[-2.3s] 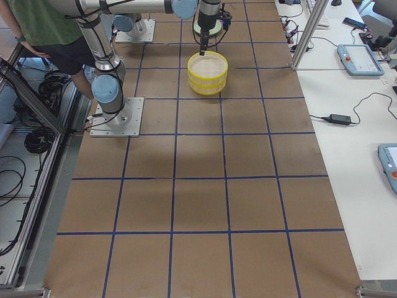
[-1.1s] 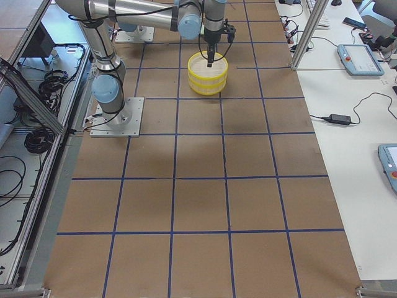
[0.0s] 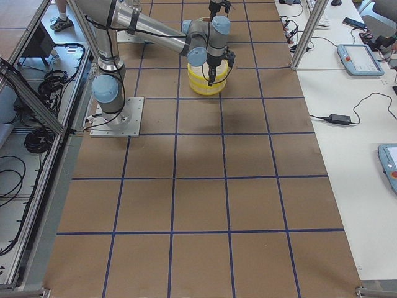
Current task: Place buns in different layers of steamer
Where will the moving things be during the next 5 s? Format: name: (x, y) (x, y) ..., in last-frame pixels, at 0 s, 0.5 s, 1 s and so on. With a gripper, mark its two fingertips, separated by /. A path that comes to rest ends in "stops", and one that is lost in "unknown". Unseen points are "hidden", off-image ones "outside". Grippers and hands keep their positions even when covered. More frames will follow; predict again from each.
robot's left gripper: (209, 22)/(209, 30) (208, 27)/(207, 31) (208, 27)/(208, 28) (211, 25)/(211, 26) (213, 39)/(213, 40) (212, 55)/(212, 55) (214, 61)/(217, 63) (214, 58)/(218, 62) (214, 55)/(218, 60) (219, 33)/(222, 40) (211, 18)/(211, 26)
robot's right gripper: (210, 75)/(210, 86) (209, 80)/(209, 86) (209, 82)/(209, 83) (211, 77)/(211, 78) (214, 81)/(214, 82) (212, 84)/(213, 85) (212, 84)/(212, 85) (212, 83)/(212, 84) (212, 83)/(212, 84) (212, 78)/(212, 79) (209, 80)/(209, 81)

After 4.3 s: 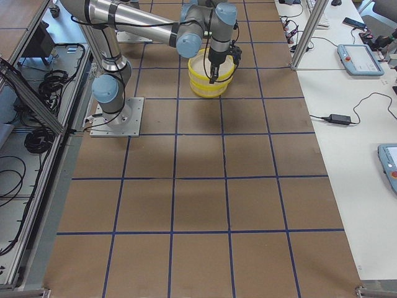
robot's left gripper: (217, 43)/(221, 49) (216, 23)/(217, 31) (207, 15)/(207, 23) (205, 19)/(205, 23) (205, 20)/(205, 21) (206, 19)/(206, 20) (206, 19)/(206, 19) (207, 18)/(207, 18) (213, 19)/(213, 20) (213, 36)/(213, 37) (206, 48)/(206, 49)
robot's right gripper: (212, 80)/(212, 82) (210, 78)/(210, 79) (208, 80)/(208, 81) (208, 81)/(208, 82) (209, 81)/(209, 82) (210, 81)/(210, 82) (209, 83)/(209, 84) (208, 82)/(208, 85) (211, 72)/(210, 82) (213, 65)/(212, 76) (212, 58)/(210, 69)

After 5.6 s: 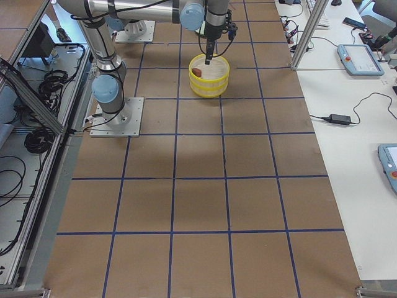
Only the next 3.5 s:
robot's left gripper: (208, 42)/(210, 47) (210, 9)/(211, 18) outside outside outside stops

